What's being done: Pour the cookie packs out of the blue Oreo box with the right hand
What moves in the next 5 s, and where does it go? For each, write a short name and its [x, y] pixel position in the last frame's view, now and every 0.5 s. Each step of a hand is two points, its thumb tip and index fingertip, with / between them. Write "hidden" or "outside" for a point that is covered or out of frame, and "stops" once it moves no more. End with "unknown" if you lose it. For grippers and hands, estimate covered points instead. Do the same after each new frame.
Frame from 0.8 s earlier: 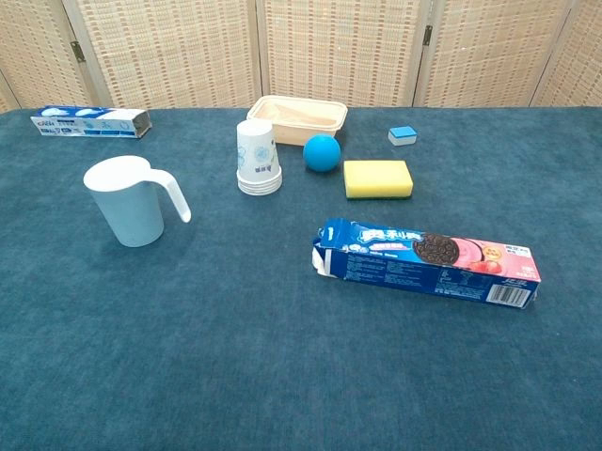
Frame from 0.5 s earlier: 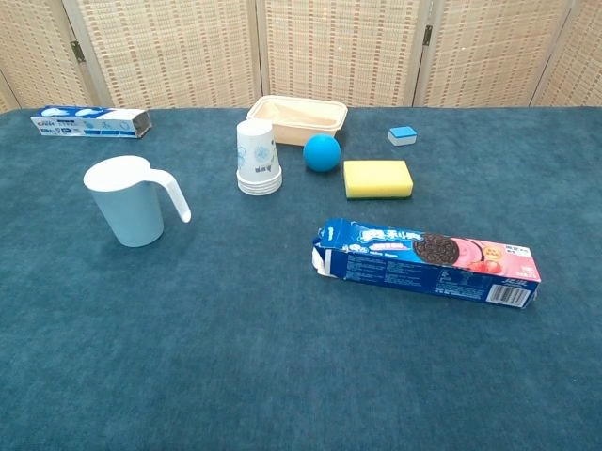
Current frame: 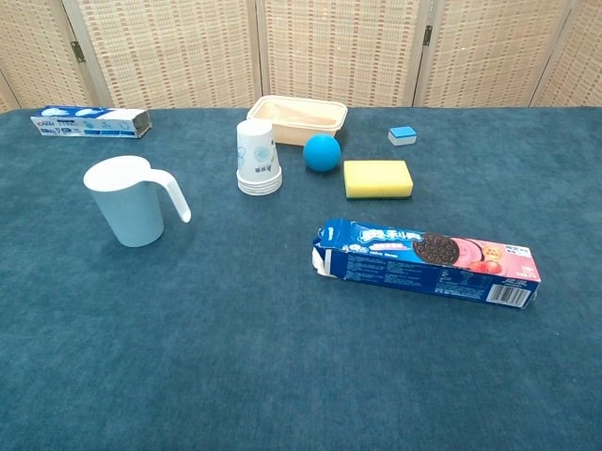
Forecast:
blue and pink Oreo box: [426, 264] [426, 264] [426, 264] [426, 264] [434, 259] [460, 240] [519, 212] [581, 189] [600, 142] [581, 124] [501, 146]
blue Oreo pack with orange print: hidden hidden hidden hidden hidden hidden [427, 247] [458, 257] stops
blue Oreo pack with pink print: hidden hidden hidden hidden hidden hidden hidden hidden [563, 245] [576, 252] [576, 251]
right robot hand: outside [600, 291]/[594, 229] [558, 291]/[538, 232] [523, 291]/[502, 236] [529, 282]/[515, 235] [557, 248]/[537, 206] [592, 205]/[560, 163] outside outside outside [571, 150]/[558, 110]

